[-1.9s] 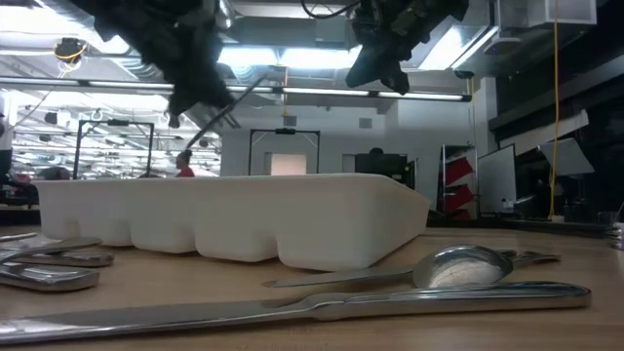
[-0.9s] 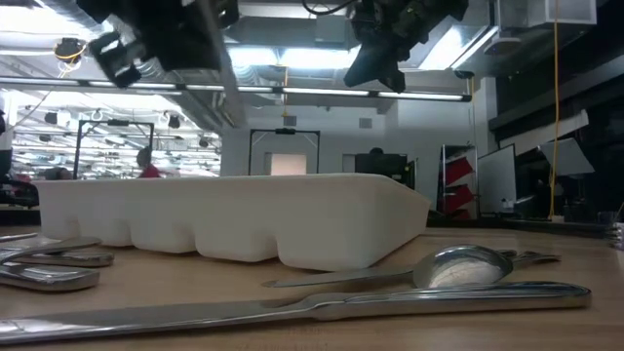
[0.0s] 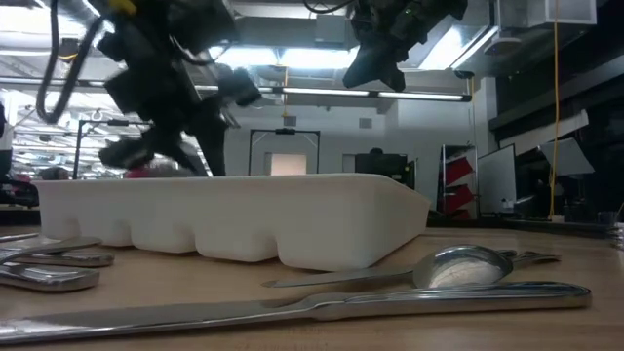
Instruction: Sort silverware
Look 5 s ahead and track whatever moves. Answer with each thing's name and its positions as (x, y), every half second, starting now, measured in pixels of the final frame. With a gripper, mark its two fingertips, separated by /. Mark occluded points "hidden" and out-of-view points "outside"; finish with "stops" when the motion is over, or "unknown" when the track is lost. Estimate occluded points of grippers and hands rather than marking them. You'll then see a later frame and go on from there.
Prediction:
silver spoon: hidden hidden hidden hidden hidden hidden hidden hidden (618, 261) (615, 248) (611, 234)
robot's left gripper: (219, 184)/(213, 187) (225, 217)/(214, 222) (234, 185)/(222, 192) (241, 101)/(235, 102) (232, 91)/(231, 83) (231, 92)/(231, 84) (231, 92)/(231, 84) (230, 93)/(230, 85) (230, 93)/(230, 85) (230, 93)/(231, 84) (231, 65)/(231, 55)
robot's right gripper: (346, 83)/(347, 86) (346, 81)/(347, 84) (347, 71)/(348, 75) (434, 32)/(433, 36) (621, 26)/(610, 33) outside outside outside outside outside outside

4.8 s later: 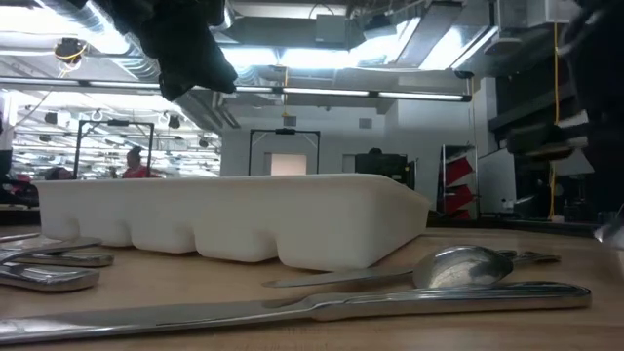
robot's left gripper: (232, 88)/(232, 79) (221, 23)/(220, 11) (190, 25)/(188, 14) (176, 47)/(174, 36) (169, 57)/(167, 47) (163, 64)/(161, 55) (160, 62)/(158, 52) (165, 91)/(161, 82) (177, 88)/(172, 79) (172, 148)/(158, 144) (176, 199)/(163, 198)
robot's right gripper: outside outside (351, 33)/(351, 34) (249, 118)/(250, 119) (268, 167)/(270, 168) (268, 171)/(278, 181) (257, 168)/(268, 179) (247, 117)/(257, 130) (244, 114)/(254, 132) (252, 65)/(259, 88) outside

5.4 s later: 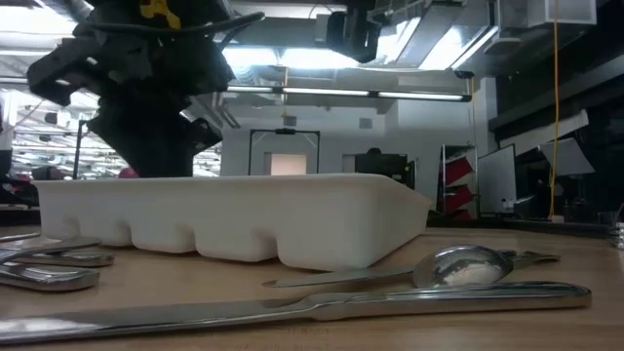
silver table knife: hidden hidden hidden hidden hidden hidden (312, 110) (314, 105) (333, 73) (341, 51) (345, 37)
robot's left gripper: (182, 195)/(164, 190) (171, 191)/(149, 184) (174, 198)/(152, 189) (143, 216)/(116, 203) (112, 209)/(110, 208) (189, 173)/(188, 173) (266, 138)/(266, 138) (266, 130)/(265, 130) (283, 104)/(283, 104) (287, 98)/(287, 99) (288, 86)/(288, 86)
robot's right gripper: outside outside outside outside outside outside outside/(306, 18) (308, 69)/(316, 83) (309, 67)/(316, 81) (307, 58)/(314, 74) (310, 59)/(316, 75)

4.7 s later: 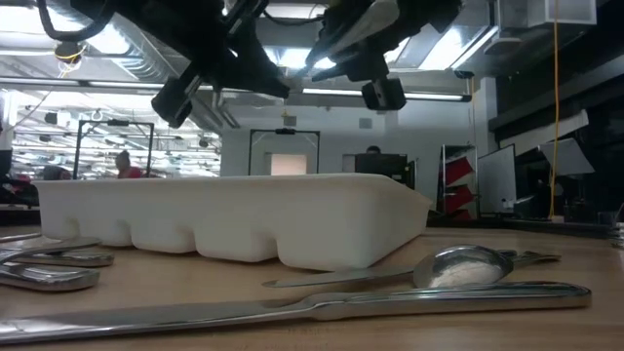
silver table knife: (341, 43) (348, 32) (355, 42) (348, 63) (316, 100) (293, 125) hidden hidden hidden hidden hidden
robot's left gripper: (287, 91)/(286, 91) (296, 75)/(296, 75) (298, 77)/(298, 78) (299, 75)/(295, 83) (268, 85)/(264, 92) (164, 123)/(157, 126) (142, 117)/(135, 118) (129, 113)/(122, 113) (83, 112)/(70, 110) (4, 64)/outside outside
robot's right gripper: (308, 63)/(314, 77) (309, 52)/(316, 68) (316, 48)/(319, 55) (311, 73)/(311, 74) (294, 122)/(294, 122) (273, 174)/(273, 174) (272, 202)/(275, 206) (264, 200)/(271, 210) (257, 190)/(264, 198) (252, 130)/(259, 138) outside

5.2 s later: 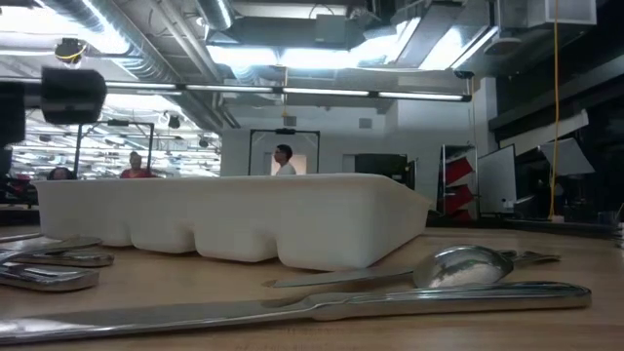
silver spoon: (41, 250) (37, 249) (19, 197) (75, 125) (190, 134) (285, 164) (283, 173) hidden hidden hidden hidden
silver utensil with thick handle: (57, 258) (72, 258) (70, 258) (64, 258) stops
robot's left gripper: outside (1, 256)/outside outside (21, 162)/(20, 162) (225, 115)/(225, 115) (260, 170)/(260, 170) (241, 202)/(242, 201) (239, 204)/(252, 195) (243, 152)/(251, 141) (240, 116)/(246, 104) (235, 122)/(239, 111)
robot's right gripper: outside outside outside (327, 7)/(331, 17) (422, 73)/(422, 80) (487, 87)/(481, 93) (460, 93)/(455, 99) (470, 121)/(464, 127) (513, 146)/(483, 162) (521, 271)/(484, 264) (503, 292)/(492, 289)

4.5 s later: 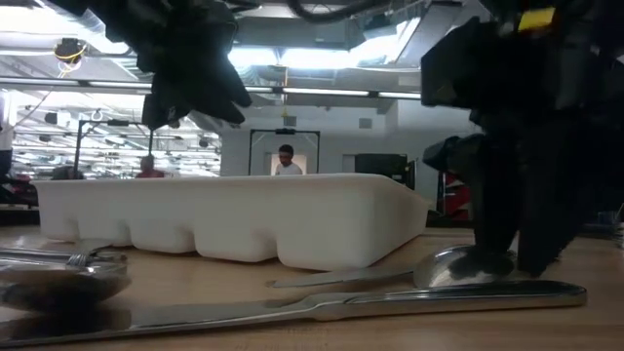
silver spoon: (478, 266) (476, 264) (474, 262) (478, 262) (476, 264) (470, 266) (472, 264) (472, 213) (429, 134) (333, 121) (277, 119)
silver table knife: (395, 270) (383, 269) (371, 267) stops
robot's left gripper: (240, 116)/(246, 104) (235, 122)/(239, 111) (232, 126)/(236, 115) (232, 125)/(237, 114) (232, 125)/(237, 114) (232, 126)/(237, 115) (232, 124)/(237, 113) (231, 76)/(233, 62) (201, 52)/(203, 38) (174, 57)/(174, 45) (161, 76)/(162, 66)
robot's right gripper: (521, 271)/(484, 264) (503, 292)/(492, 289) (505, 281)/(504, 280) (515, 273)/(498, 271) (478, 248)/(457, 248) (481, 274)/(459, 272) (463, 280)/(461, 279) (486, 235)/(484, 235) (361, 102)/(361, 102) (248, 80)/(248, 81) (273, 137)/(273, 137)

